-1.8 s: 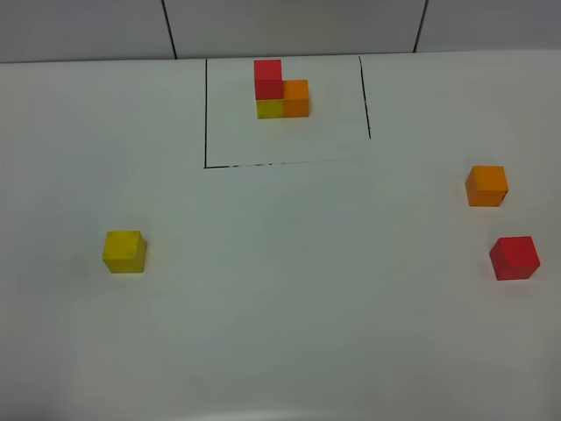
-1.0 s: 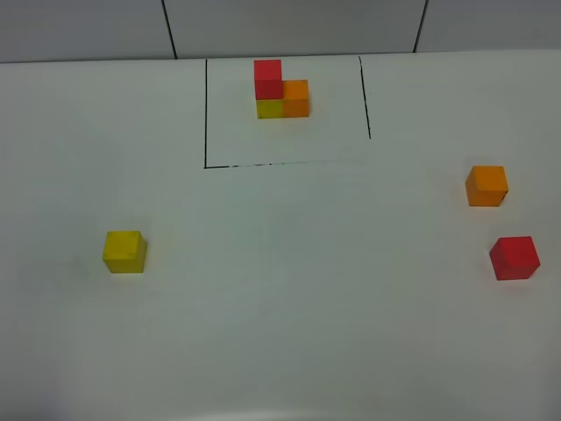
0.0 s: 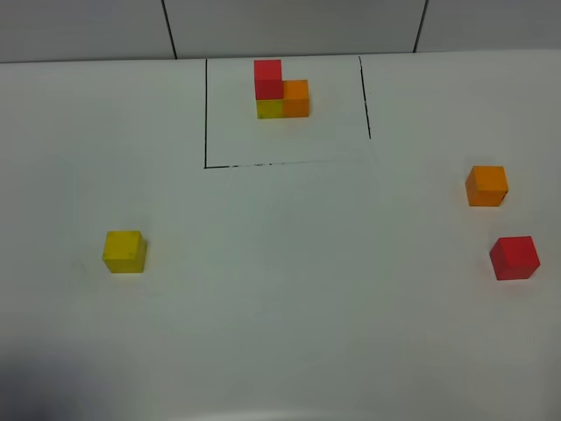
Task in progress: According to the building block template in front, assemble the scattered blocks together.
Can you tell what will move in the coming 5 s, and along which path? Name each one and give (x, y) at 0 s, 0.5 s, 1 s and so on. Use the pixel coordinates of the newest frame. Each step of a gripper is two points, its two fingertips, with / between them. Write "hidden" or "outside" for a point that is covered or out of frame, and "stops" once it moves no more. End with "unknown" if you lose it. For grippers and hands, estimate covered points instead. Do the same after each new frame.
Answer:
yellow block: (124, 252) (124, 252) (124, 252) (124, 252) (124, 252) (137, 245) (175, 229) (259, 214) (284, 215) (298, 216) (298, 216)
left gripper: outside (81, 237)/(2, 235) (155, 234)/(70, 233) (150, 245)/(75, 244) (144, 255)/(79, 255) (151, 254)/(104, 251) (184, 239)/(163, 227) (258, 234)/(258, 207) (284, 235)/(284, 207) (296, 236)/(297, 203) (285, 204)/(279, 175)

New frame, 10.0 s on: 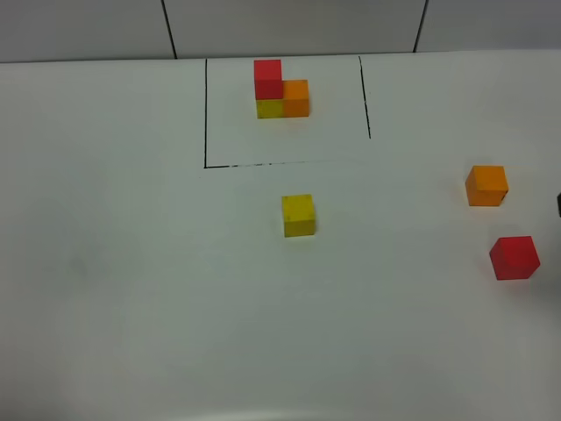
orange block: (486, 186) (486, 186) (486, 186) (486, 186) (486, 186) (486, 186) (486, 186) (489, 185) (494, 183) (487, 179) (462, 184)
right gripper: outside outside (473, 189)/(551, 171) (449, 192)/(528, 175) (443, 190)/(522, 174) (447, 190)/(526, 176) (459, 194)/(536, 181) (471, 198)/(530, 189) (482, 194)/(518, 185) (476, 192)/(508, 178) (451, 198)/(477, 180)

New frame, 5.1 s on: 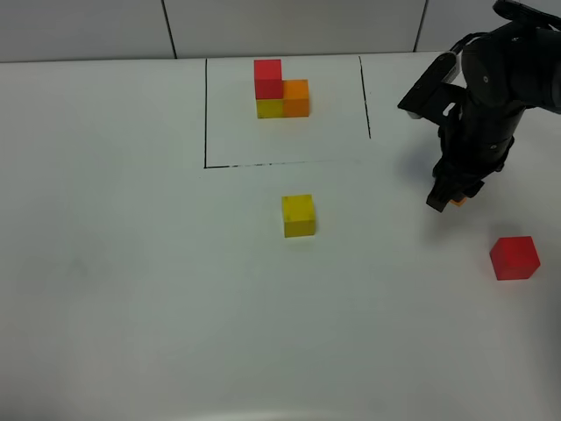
orange block: (457, 186) (436, 196) (415, 204) (393, 209) (360, 210) (347, 211) (341, 210) (337, 212) (335, 212) (329, 210) (329, 210)
right gripper: (445, 201)/(471, 182) (432, 217)/(443, 187) (420, 226)/(420, 195) (402, 230)/(399, 198) (373, 228)/(369, 197) (360, 229)/(357, 198) (355, 228)/(351, 198) (351, 230)/(348, 200) (349, 230)/(346, 199) (343, 228)/(340, 198) (342, 228)/(338, 197)

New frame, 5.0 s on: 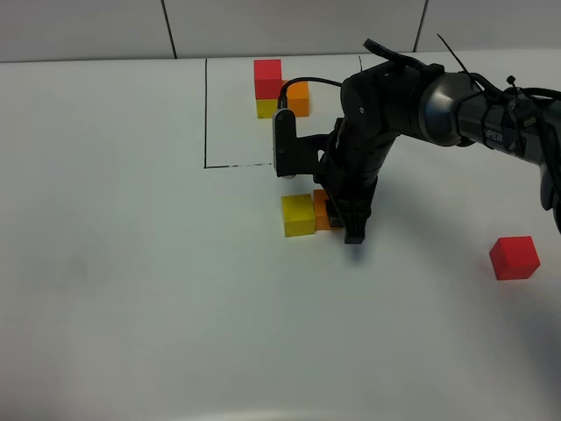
right gripper: (342, 228)/(338, 197) (343, 232)/(339, 201) (343, 232)/(339, 201) (342, 243)/(339, 189) (392, 208)/(421, 162) (430, 199)/(481, 163) (452, 224)/(513, 201) (474, 249)/(545, 238) (471, 257)/(546, 250) (465, 263)/(543, 257) (489, 271)/(540, 263)

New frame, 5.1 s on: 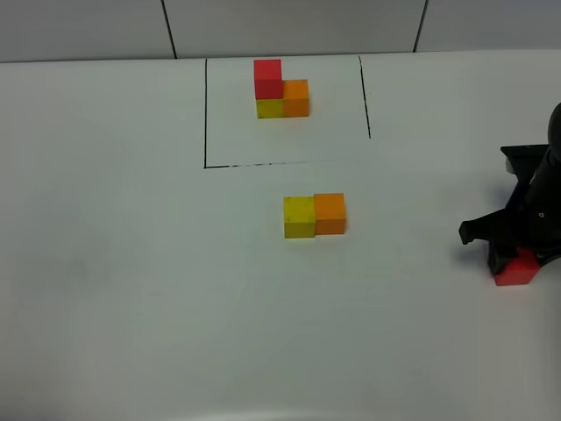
red block: (514, 264) (432, 234) (350, 205) (317, 204) (305, 202) (298, 201) stops
right gripper: (495, 273)/(540, 264) (425, 248)/(448, 230) (354, 223)/(357, 195) (326, 225)/(322, 193) (311, 225)/(309, 193) (303, 225)/(303, 193) (304, 225)/(303, 194) (304, 226)/(303, 194) (303, 228)/(302, 193) (301, 218)/(304, 178) (300, 168)/(316, 135)

